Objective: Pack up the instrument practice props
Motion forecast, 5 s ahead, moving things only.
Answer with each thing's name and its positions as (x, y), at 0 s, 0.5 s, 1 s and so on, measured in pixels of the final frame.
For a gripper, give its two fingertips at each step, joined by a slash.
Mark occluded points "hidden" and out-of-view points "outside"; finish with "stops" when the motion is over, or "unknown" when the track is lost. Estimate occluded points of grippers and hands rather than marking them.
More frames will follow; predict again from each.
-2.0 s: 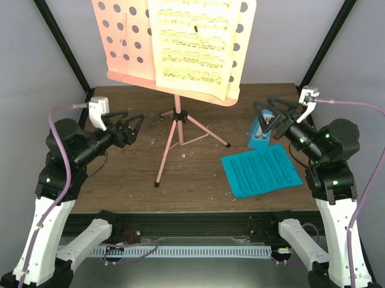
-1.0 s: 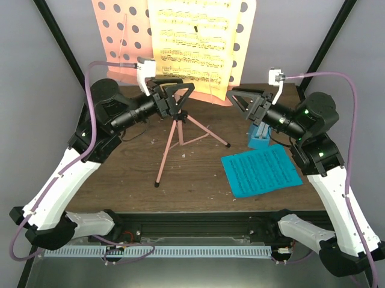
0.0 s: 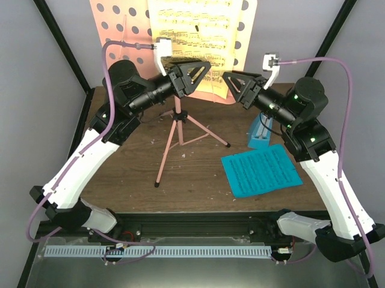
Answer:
yellow sheet music: (194, 42) (195, 41) (195, 40) (198, 40) (228, 41) (267, 56) (274, 90) (239, 153) (249, 130) (252, 144) (253, 163)
robot's left gripper: (201, 62)/(208, 64) (206, 61)/(213, 62) (212, 60)/(215, 61) (214, 61)/(214, 61) (212, 63)/(212, 63) (204, 62)/(212, 64) (176, 83)/(190, 94) (150, 134)/(165, 140) (137, 134)/(156, 138) (134, 134)/(153, 138) (133, 132)/(153, 137)
robot's right gripper: (224, 74)/(229, 73) (223, 61)/(228, 60) (223, 50)/(227, 49) (226, 45)/(226, 45) (252, 44)/(252, 44) (313, 67)/(313, 67) (290, 116)/(290, 116) (253, 161)/(253, 161) (263, 131)/(263, 131) (264, 161)/(264, 161) (259, 176)/(259, 176)

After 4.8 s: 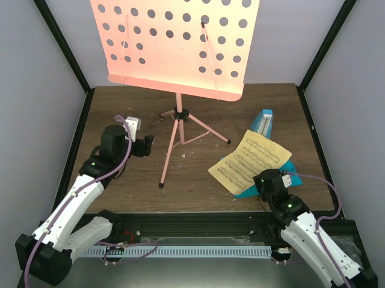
yellow sheet music: (250, 161) (259, 165) (265, 165) (264, 164) (265, 166) (266, 171) stops
robot's left gripper: (133, 132)/(153, 137) (133, 132)/(152, 136) (132, 133)/(151, 137) (131, 132)/(151, 137) (131, 133)/(151, 137) (131, 133)/(151, 137) (136, 134)/(155, 139) (146, 126)/(164, 132) (137, 126)/(157, 131) stops
robot's right gripper: (259, 176)/(259, 176) (268, 177)/(268, 177) (272, 179)/(272, 179) (267, 170)/(267, 171) (269, 167)/(271, 181) (279, 152)/(284, 171) (251, 145)/(268, 159) (213, 129)/(224, 139) (194, 117)/(198, 132) (186, 114)/(188, 124) (185, 116)/(185, 123)

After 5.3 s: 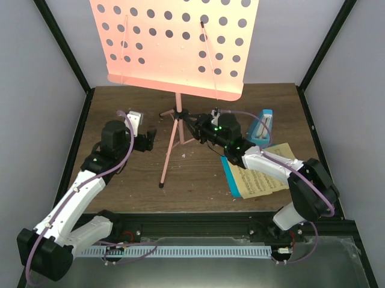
robot's left gripper: (136, 125)/(156, 131) (136, 126)/(156, 131) (136, 126)/(156, 131) (136, 125)/(156, 131) (136, 125)/(156, 131) (155, 129)/(170, 136) (167, 132)/(178, 137) (168, 133)/(176, 136) (162, 129)/(173, 133) (149, 125)/(163, 130) (148, 124)/(163, 130)
robot's right gripper: (185, 116)/(186, 122) (183, 117)/(184, 123) (183, 117)/(184, 122) (185, 117)/(185, 121) (185, 117)/(186, 119) (184, 119)/(186, 119) (184, 122)/(186, 120) (182, 124)/(185, 118) (185, 135)/(198, 117) (194, 124)/(209, 123) (193, 116)/(199, 129)

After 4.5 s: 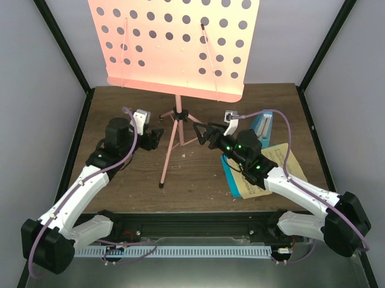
robot's right gripper: (195, 123)/(209, 123) (192, 116)/(198, 129) (185, 114)/(188, 124) (185, 115)/(186, 119) (185, 112)/(186, 120) (183, 116)/(183, 118) (183, 116)/(184, 120) (181, 117)/(182, 119) (181, 118)/(182, 119) (184, 121)/(185, 119) (180, 126)/(185, 115)

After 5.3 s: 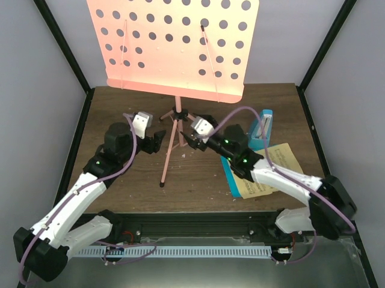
robot's left gripper: (149, 124)/(166, 131) (146, 123)/(163, 130) (145, 123)/(163, 130) (146, 124)/(163, 131) (146, 123)/(163, 131) (146, 123)/(163, 131) (146, 124)/(163, 131) (146, 124)/(164, 131) (146, 124)/(163, 131) (155, 129)/(171, 135) (162, 136)/(173, 139)
robot's right gripper: (181, 132)/(193, 115) (187, 127)/(199, 126) (188, 111)/(191, 126) (185, 114)/(186, 122) (184, 116)/(185, 118) (185, 117)/(186, 118) (185, 121)/(187, 119) (184, 126)/(189, 117) (209, 128)/(224, 115) (217, 102)/(223, 94) (187, 102)/(184, 92)

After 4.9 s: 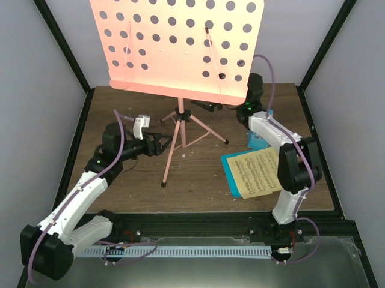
pink music stand: (180, 62) (180, 62) (180, 62) (178, 63) (177, 63) (174, 70) (178, 73) (177, 77) (177, 85) (186, 94) (187, 95)
robot's left gripper: (161, 135)/(172, 138) (166, 134)/(175, 137) (171, 134)/(178, 137) (174, 136)/(180, 139) (176, 139)/(178, 140) (174, 143)/(176, 144) (172, 140)/(174, 142) (177, 147)/(179, 149) (181, 150)/(183, 152) (184, 153)/(186, 155) (184, 154)/(186, 156)
robot's right gripper: (192, 100)/(190, 90) (180, 97)/(177, 91) (179, 95)/(177, 92) (178, 96)/(176, 92) (176, 96)/(175, 93) (174, 104)/(172, 101) (172, 111)/(171, 108) (173, 121)/(172, 118) (178, 127)/(178, 122) (176, 134)/(174, 124) (176, 132)/(175, 122)

